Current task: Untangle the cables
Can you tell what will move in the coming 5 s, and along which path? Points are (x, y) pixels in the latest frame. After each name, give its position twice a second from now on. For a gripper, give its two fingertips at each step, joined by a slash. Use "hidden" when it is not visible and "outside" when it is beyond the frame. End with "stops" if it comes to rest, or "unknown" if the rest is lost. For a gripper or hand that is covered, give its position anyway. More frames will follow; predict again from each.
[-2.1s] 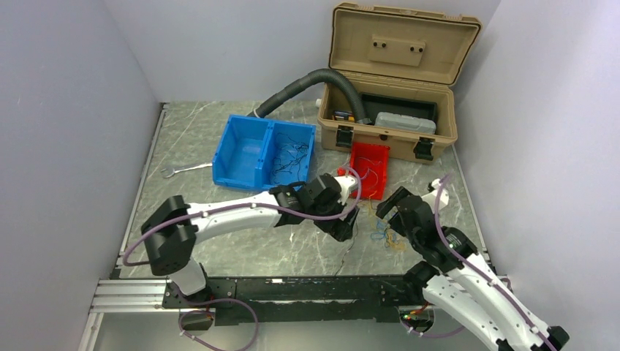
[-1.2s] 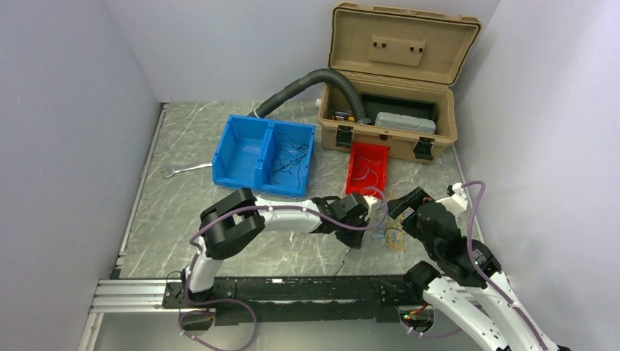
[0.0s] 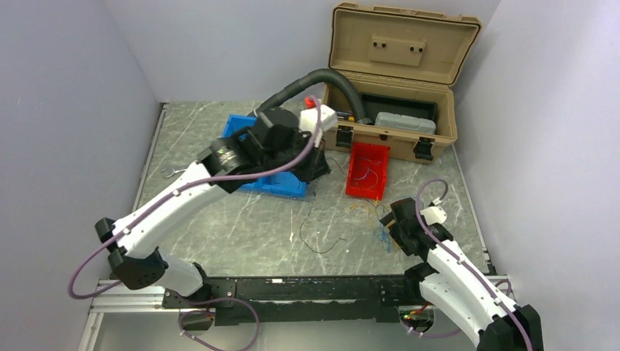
thin black cable: (322, 213) (280, 183) (241, 164) (253, 169) (247, 169) (246, 170) (257, 171) (276, 197) (285, 198) (288, 191) (290, 188)
thin blue cable: (386, 233) (393, 220) (390, 210) (372, 215) (370, 216) (367, 213) (336, 182) (321, 200) (316, 207) stops
thin orange cable: (378, 219) (376, 211) (374, 202) (375, 199) (376, 202) (373, 202) (344, 203) (314, 216) (305, 221) stops
thin orange cable: (393, 236) (391, 223) (389, 221) (391, 225) (391, 226) (389, 225) (361, 222) (322, 228) (308, 231) stops
robot's left gripper: (330, 170)/(330, 170) (258, 132)/(258, 132) (203, 111)/(203, 111) (229, 118)/(229, 118) (223, 119)/(223, 119) (219, 118)/(219, 118) (232, 134)/(232, 134) (268, 157)/(268, 157) (286, 159)/(288, 160) (291, 156)/(296, 159) (293, 156)/(298, 159)
robot's right gripper: (387, 221)/(403, 241) (405, 215)/(417, 237) (414, 212)/(426, 235) (392, 194)/(413, 210) (328, 197)/(344, 185) (310, 180)/(312, 178) (320, 116)/(320, 116) (306, 161)/(307, 161) (293, 176)/(293, 176) stops

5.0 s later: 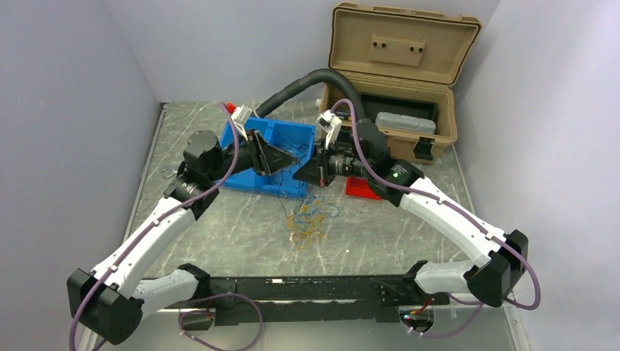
thin black cable: (291, 188) (292, 188) (287, 182) (283, 183) (269, 167) (249, 129) (271, 126) (283, 150) (287, 162) stops
thin blue cable: (316, 207) (314, 208) (309, 212) (306, 214) (309, 216) (357, 217) (386, 225) (391, 226) stops
thin orange cable: (305, 221) (305, 222) (303, 222) (302, 223) (303, 223) (335, 222) (357, 220) stops
thin orange cable: (308, 231) (308, 231) (308, 232) (308, 233) (308, 232) (344, 228) (368, 226) stops
robot's left gripper: (294, 157)/(298, 159) (296, 159)/(296, 159) (288, 157)/(288, 157) (287, 159)/(287, 159) (275, 149)/(275, 149) (261, 126)/(261, 126) (277, 114)/(277, 114) (288, 118)/(288, 118) (295, 151)/(295, 151) (292, 165)/(292, 165) (290, 155)/(301, 158)
robot's right gripper: (293, 176)/(293, 176) (291, 184)/(293, 183) (306, 203)/(323, 190) (305, 206)/(326, 196) (314, 206)/(316, 205) (378, 206)/(378, 206) (400, 204)/(420, 221) (403, 201)/(424, 218) (400, 200)/(421, 216) (392, 203)/(415, 219) (386, 207)/(411, 224)

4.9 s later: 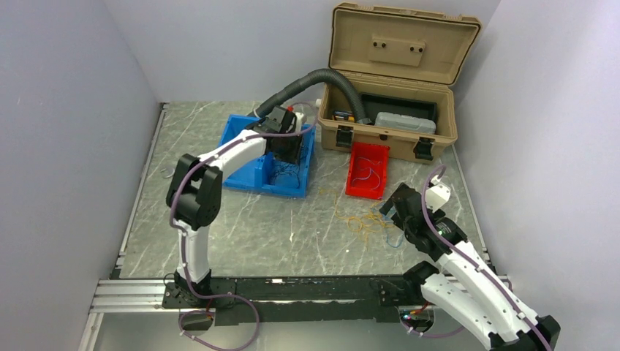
thin blue cable: (391, 226) (391, 228) (390, 229) (382, 231) (380, 224) (380, 224) (358, 201) (336, 207) (335, 209) (346, 180) (394, 161)
thin orange cable: (359, 220) (359, 220) (359, 220) (355, 223) (354, 224) (354, 224) (350, 211) (331, 219) (330, 220) (338, 224) (333, 233)
thin orange cable: (371, 226) (369, 227) (368, 227) (362, 229) (360, 229) (360, 229) (352, 223) (327, 237) (323, 240) (338, 241) (340, 248)
robot's left gripper: (291, 162)/(299, 164) (282, 156)/(300, 161) (278, 165)/(296, 171) (294, 193)/(309, 203) (313, 203)/(326, 215) (310, 196)/(323, 208) (302, 192)/(316, 207) (307, 173)/(321, 193) (328, 175)/(337, 193) (340, 200)/(346, 208) (320, 226)/(323, 228)
robot's right gripper: (388, 205)/(413, 222) (380, 213)/(402, 227) (375, 221)/(375, 221) (325, 209)/(350, 214) (383, 195)/(407, 208) (388, 200)/(389, 200) (368, 170)/(368, 170) (344, 170)/(344, 170) (341, 170)/(342, 170) (353, 148)/(353, 148) (432, 109)/(432, 109)

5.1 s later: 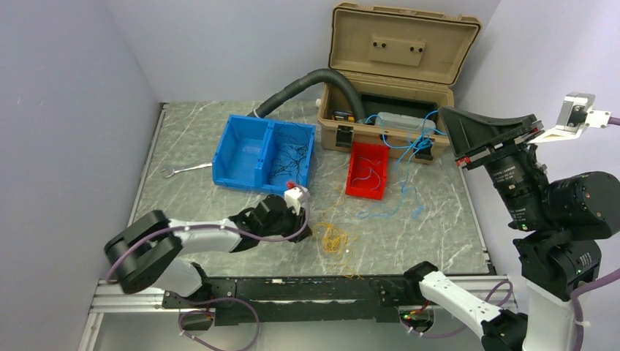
thin blue cable: (407, 158) (405, 163) (393, 139) (385, 115) (379, 124) (391, 101) (397, 94) (374, 133) (368, 158) (366, 172) (367, 175)
robot's left gripper: (310, 230)/(312, 232) (295, 220)/(300, 223) (293, 216)/(300, 221) (294, 216)/(301, 221) (295, 213)/(302, 219) (298, 211)/(305, 217) (298, 211)/(304, 217) (298, 211)/(305, 217) (299, 211)/(305, 217) (298, 211)/(305, 217) (296, 213)/(312, 227)
robot's right gripper: (441, 105)/(442, 104) (427, 115)/(427, 116) (416, 90)/(417, 90) (407, 47)/(408, 47) (400, 54)/(401, 54) (420, 34)/(420, 34) (425, 23)/(425, 23) (391, 87)/(391, 87) (379, 125)/(380, 125) (372, 157)/(372, 157) (364, 163)/(373, 165)

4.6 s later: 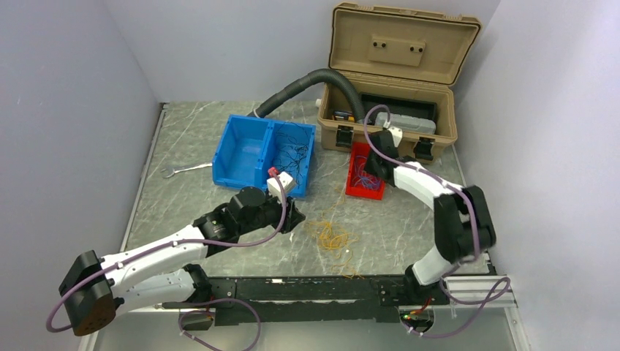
thin orange cable: (329, 234) (331, 235) (332, 236) (331, 236) (329, 236) (302, 214) (248, 192) (229, 167) (223, 144) (236, 145) (244, 156)
thin orange cable: (340, 250) (340, 250) (340, 250) (340, 250) (338, 251) (346, 233) (364, 219) (370, 212) (371, 207) (364, 207) (334, 205)
robot's left gripper: (298, 210)/(305, 216) (300, 216)/(315, 231) (312, 221)/(326, 235) (319, 229)/(331, 240) (325, 238)/(325, 238) (290, 201)/(290, 201) (245, 185)/(245, 185) (219, 140)/(219, 140) (211, 93)/(211, 93) (240, 128)/(240, 128) (239, 134)/(259, 133)
robot's right gripper: (370, 167)/(370, 167) (362, 155)/(379, 160) (342, 205)/(366, 205) (338, 237)/(358, 237) (343, 234)/(344, 234) (379, 225)/(379, 225) (410, 222)/(411, 222) (404, 212)/(404, 212) (396, 205)/(396, 205) (394, 204)/(395, 204) (345, 194)/(345, 194)

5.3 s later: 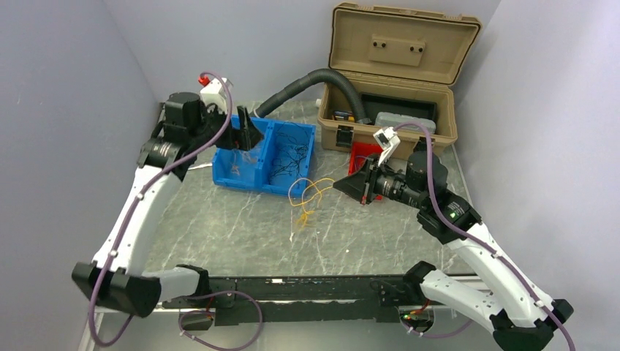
thin orange cable: (308, 199) (319, 244) (321, 247) (323, 249) (331, 255) (332, 256) (329, 250) (300, 208) (258, 161) (239, 149) (244, 150)
robot's left gripper: (239, 132)/(263, 136) (264, 179)/(287, 188) (285, 225)/(309, 231) (300, 228)/(322, 234) (315, 234)/(336, 246) (317, 234)/(329, 243) (320, 238)/(320, 238) (286, 195)/(286, 195) (229, 149)/(229, 149) (215, 137)/(215, 137) (234, 139)/(235, 139)
robot's right gripper: (334, 183)/(334, 183) (327, 187)/(347, 184) (348, 190)/(371, 190) (355, 193)/(379, 193) (353, 193)/(377, 194) (354, 194)/(377, 194) (369, 185)/(392, 189) (370, 191)/(396, 196) (363, 187)/(389, 190) stops

